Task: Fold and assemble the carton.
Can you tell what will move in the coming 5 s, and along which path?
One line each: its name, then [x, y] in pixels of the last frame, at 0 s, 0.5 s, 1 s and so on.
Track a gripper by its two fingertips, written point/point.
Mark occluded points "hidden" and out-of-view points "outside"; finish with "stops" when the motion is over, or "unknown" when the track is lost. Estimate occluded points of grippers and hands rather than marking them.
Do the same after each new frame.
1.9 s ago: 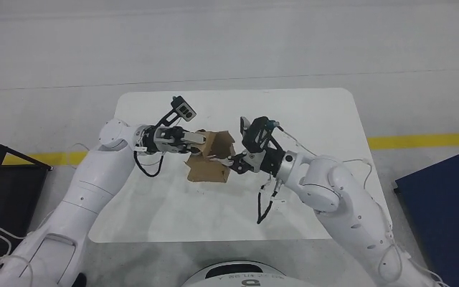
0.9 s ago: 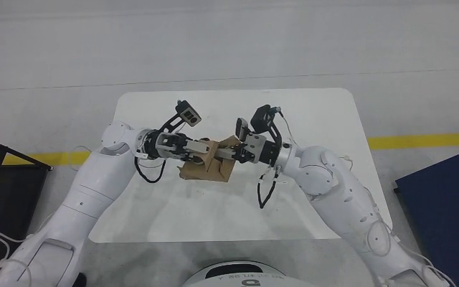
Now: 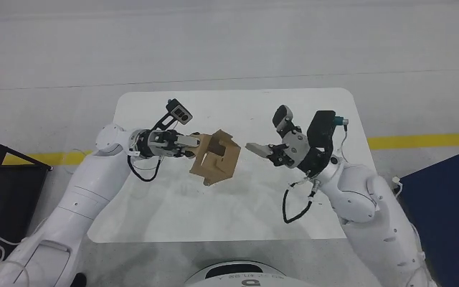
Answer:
robot's left gripper: [202, 144]/[201, 143] [205, 143]/[205, 143] [213, 154]/[213, 153] [211, 148]/[211, 148] [211, 145]/[211, 144] [208, 144]/[208, 144] [211, 146]/[210, 146] [210, 148]/[209, 148] [205, 150]/[205, 150] [207, 144]/[207, 144] [212, 143]/[212, 143]
robot's right gripper: [247, 150]/[274, 110] [224, 195]/[249, 141] [214, 197]/[227, 150] [206, 197]/[211, 166] [205, 218]/[210, 167] [251, 157]/[277, 118] [220, 177]/[246, 134] [219, 169]/[249, 132] [243, 152]/[273, 121] [254, 156]/[288, 122] [233, 171]/[266, 131]

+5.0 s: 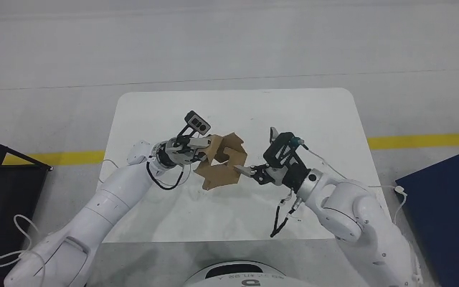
brown cardboard carton: [222, 161] [225, 158] [227, 157] [225, 159] [223, 160] [223, 161] [224, 163] [222, 160] [218, 154] [214, 148] [222, 139]
robot's left gripper: [212, 143]/[212, 143] [211, 140]/[211, 140] [212, 140]/[211, 140] [212, 142]/[211, 141] [211, 143]/[211, 142] [211, 145]/[211, 144] [211, 146]/[210, 145] [215, 153]/[215, 153] [214, 151]/[213, 150] [198, 133]/[198, 133] [204, 121]/[204, 121]
robot's right gripper: [233, 171]/[266, 131] [235, 158]/[269, 121] [232, 169]/[265, 124] [221, 172]/[253, 129] [222, 167]/[254, 124] [218, 186]/[237, 136] [214, 191]/[228, 148] [233, 176]/[255, 124] [216, 177]/[227, 146] [229, 166]/[254, 129] [217, 185]/[245, 157]

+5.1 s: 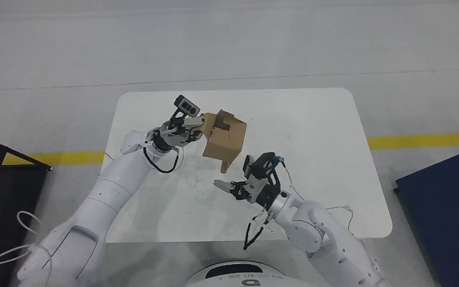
brown cardboard carton: [224, 138] [228, 131] [238, 127] [251, 123] [247, 124] [246, 127] [249, 127] [247, 127] [227, 128] [225, 139] [225, 144]
robot's left gripper: [206, 121]/[206, 121] [208, 119]/[207, 119] [214, 122]/[205, 116] [218, 144]/[184, 118] [228, 157]/[198, 132] [241, 145]/[225, 132] [243, 137]/[230, 127] [242, 134]/[230, 125] [220, 124]/[220, 124] [216, 133]/[216, 133] [216, 143]/[216, 143]
robot's right gripper: [214, 185]/[242, 159] [219, 165]/[238, 154] [245, 144]/[246, 144] [258, 139]/[259, 139] [249, 142]/[249, 141] [245, 149]/[246, 148] [245, 152]/[245, 151] [244, 152]/[244, 152] [253, 152]/[275, 140] [282, 146]/[315, 130] [287, 142]/[303, 123]

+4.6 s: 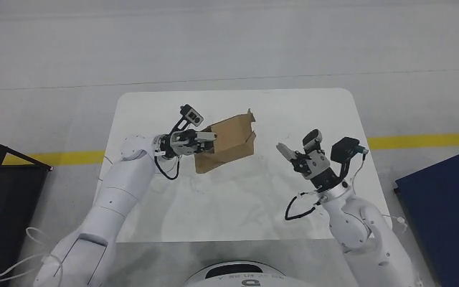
brown cardboard carton: [225, 141] [225, 145] [224, 149] [222, 152] [221, 154] [220, 155] [217, 157] [214, 158] [210, 160] [205, 159] [201, 158]
robot's left gripper: [218, 136]/[218, 136] [216, 143]/[216, 143] [207, 138]/[207, 138] [213, 141]/[213, 141] [212, 144]/[212, 144] [212, 145]/[211, 145] [209, 146]/[209, 146] [205, 148]/[205, 148] [200, 150]/[200, 149] [199, 151]/[198, 151] [194, 152]/[193, 152]
robot's right gripper: [278, 147]/[308, 130] [287, 142]/[303, 123] [269, 149]/[294, 118] [244, 150]/[277, 115] [260, 127]/[291, 106] [235, 148]/[268, 118] [264, 129]/[295, 105] [255, 154]/[265, 126] [233, 157]/[243, 134] [231, 147]/[252, 115] [212, 147]/[247, 108]

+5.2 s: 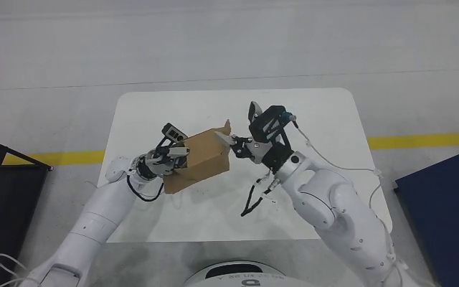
brown cardboard carton: [199, 157] [199, 158] [197, 154] [202, 151] [204, 149] [205, 146] [206, 143] [205, 140] [204, 136] [203, 132] [202, 127]
robot's left gripper: [191, 151]/[191, 151] [191, 150]/[191, 149] [187, 147]/[187, 147] [197, 148]/[197, 148] [199, 152]/[199, 152] [203, 152]/[182, 144] [210, 148]/[185, 141] [213, 142]/[203, 138] [200, 134]/[199, 134] [195, 136]/[194, 135] [191, 118]/[190, 117]
robot's right gripper: [213, 137]/[250, 106] [222, 142]/[257, 118] [237, 132]/[262, 116] [244, 138]/[266, 125] [235, 133]/[240, 131] [240, 125]/[240, 125] [231, 127]/[231, 127] [234, 126]/[234, 127] [285, 109]/[285, 112] [284, 116]/[291, 111] [295, 124]/[304, 99]

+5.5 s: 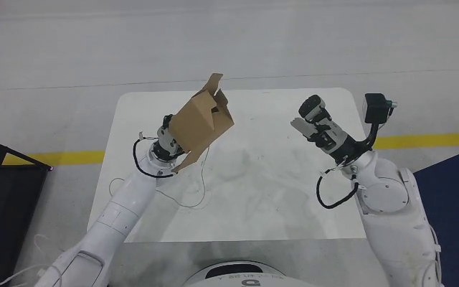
brown cardboard carton: [201, 122] [214, 126] [213, 121] [216, 122] [216, 121] [215, 121] [213, 120] [210, 118] [209, 120] [209, 126] [208, 131]
robot's left gripper: [189, 111]/[189, 110] [210, 117]/[209, 116] [206, 112]/[205, 112] [212, 114]/[212, 113] [214, 112]/[213, 112] [214, 111]/[214, 110] [208, 110]/[207, 109] [206, 108]/[205, 108] [203, 109]/[203, 108] [204, 115]/[204, 115] [205, 119]/[205, 118]
robot's right gripper: [295, 124]/[304, 99] [292, 94]/[272, 90] [307, 75]/[267, 89] [315, 74]/[255, 105] [299, 74]/[246, 104] [270, 88]/[236, 114] [250, 97]/[235, 113] [244, 107]/[242, 121] [235, 112]/[246, 131] [231, 110]/[244, 132] [232, 120]/[248, 143]

